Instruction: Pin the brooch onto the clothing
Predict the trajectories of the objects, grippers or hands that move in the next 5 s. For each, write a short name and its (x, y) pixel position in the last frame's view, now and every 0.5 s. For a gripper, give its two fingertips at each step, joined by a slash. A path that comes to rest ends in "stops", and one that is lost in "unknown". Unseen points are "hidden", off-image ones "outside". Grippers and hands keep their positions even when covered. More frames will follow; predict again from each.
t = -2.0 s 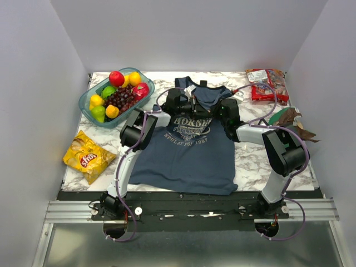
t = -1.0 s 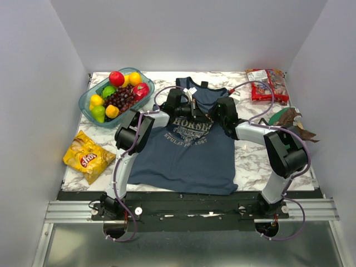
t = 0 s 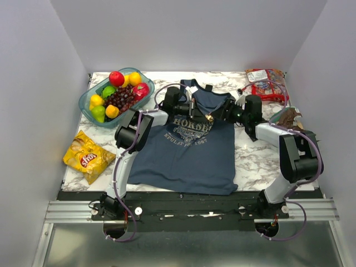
robot's left gripper: (208, 121)/(208, 121) (208, 121)/(208, 121) (208, 120)/(208, 120) (208, 120)/(208, 120) (208, 121)/(208, 121) (208, 122)/(208, 122) (208, 123)/(208, 123) (206, 126)/(206, 126) (207, 125)/(207, 125) (208, 124)/(208, 124) (207, 128)/(207, 128)
robot's right gripper: (211, 114)/(218, 116) (210, 117)/(215, 118) (212, 114)/(215, 116) (211, 115)/(214, 116) (212, 114)/(215, 115) (213, 113)/(216, 115) (213, 115)/(216, 117) (211, 118)/(214, 120) (210, 121)/(213, 123) stops

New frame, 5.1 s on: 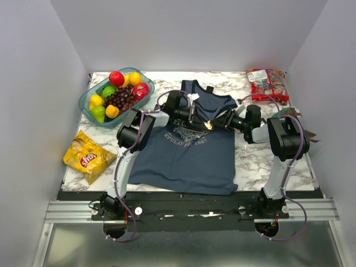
gold leaf brooch: (209, 125) (209, 125) (209, 125) (209, 123) (209, 123) (210, 127) (211, 127) (211, 127) (211, 131) (209, 130) (209, 133)
robot's left gripper: (207, 128)/(207, 128) (207, 128)/(207, 128) (207, 127)/(207, 127) (208, 125)/(208, 125) (208, 126)/(208, 126) (210, 129)/(210, 129) (211, 130)/(211, 130) (210, 130)/(210, 130) (210, 134)/(210, 134) (208, 133)/(208, 133) (196, 126)/(205, 127)
robot's right gripper: (211, 122)/(213, 124) (211, 122)/(213, 124) (210, 121)/(213, 124) (210, 120)/(212, 123) (210, 121)/(212, 123) (211, 123)/(213, 125) (212, 123)/(214, 125) (211, 123)/(213, 125) (210, 124)/(213, 125) (210, 122)/(215, 125) (213, 117)/(223, 120)

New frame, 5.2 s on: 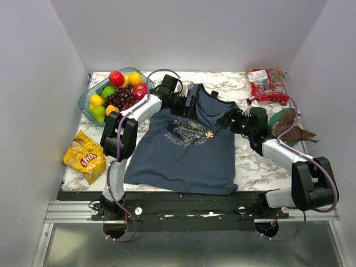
gold leaf brooch: (209, 134) (209, 134) (209, 134) (208, 133) (206, 132) (203, 131) (202, 131) (202, 131) (204, 131) (207, 131) (209, 132)
robot's left gripper: (186, 117)/(198, 119) (164, 102)/(178, 105) (157, 109)/(171, 113) (161, 112)/(163, 112) (161, 112)/(161, 112) (157, 111)/(157, 111) stops
robot's right gripper: (218, 120)/(229, 124) (229, 129)/(241, 135) (228, 130)/(239, 135) (229, 129)/(235, 132) (232, 132)/(232, 132) (241, 131)/(241, 131) (223, 127)/(231, 129) (221, 129)/(227, 130) (228, 131)/(228, 131) (240, 135)/(240, 135) (244, 141)/(244, 141)

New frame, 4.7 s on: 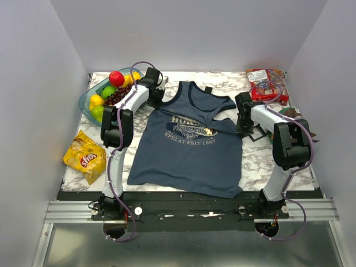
gold leaf brooch: (208, 131) (209, 132) (209, 132) (209, 132) (209, 131) (209, 123) (214, 111) stops
robot's left gripper: (159, 109)/(159, 109) (161, 108)/(161, 108) (162, 102)/(176, 106) (174, 120)/(189, 126) (196, 154)/(208, 160) (195, 157)/(206, 163) (196, 158)/(206, 164) (195, 155)/(207, 160) (164, 116)/(178, 118) (150, 109)/(164, 111) (153, 107)/(165, 109)
robot's right gripper: (243, 137)/(243, 137) (243, 139)/(245, 140) (225, 103)/(238, 107) (224, 102)/(236, 107) (226, 105)/(228, 105) (227, 90)/(227, 90) (228, 77)/(228, 77) (228, 75)/(234, 84) (234, 93)/(244, 99) (235, 113)/(244, 118) (235, 114)/(244, 118)

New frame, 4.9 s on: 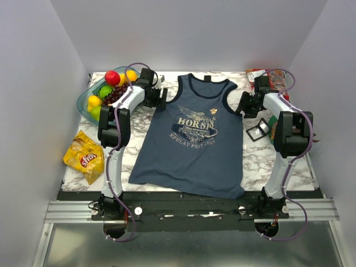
gold leaf brooch: (214, 111) (213, 111) (212, 111) (212, 111) (212, 111) (213, 110) (215, 112) (220, 115) stops
robot's left gripper: (153, 107)/(165, 109) (157, 106)/(158, 106) (156, 106)/(156, 106) (156, 106)/(156, 106) (156, 106)/(156, 106) (156, 106)/(156, 106) (152, 106)/(152, 106) (149, 104)/(161, 103) (157, 100)/(170, 100) (132, 97)/(148, 97) (125, 98)/(143, 98)
robot's right gripper: (235, 114)/(244, 117) (238, 117)/(240, 117) (243, 119)/(243, 119) (239, 113)/(244, 115) (237, 116)/(242, 118) (241, 117)/(241, 117) (248, 121)/(248, 121) (242, 117)/(251, 121) (239, 104)/(250, 109) (252, 105)/(265, 109) (253, 113)/(267, 116)

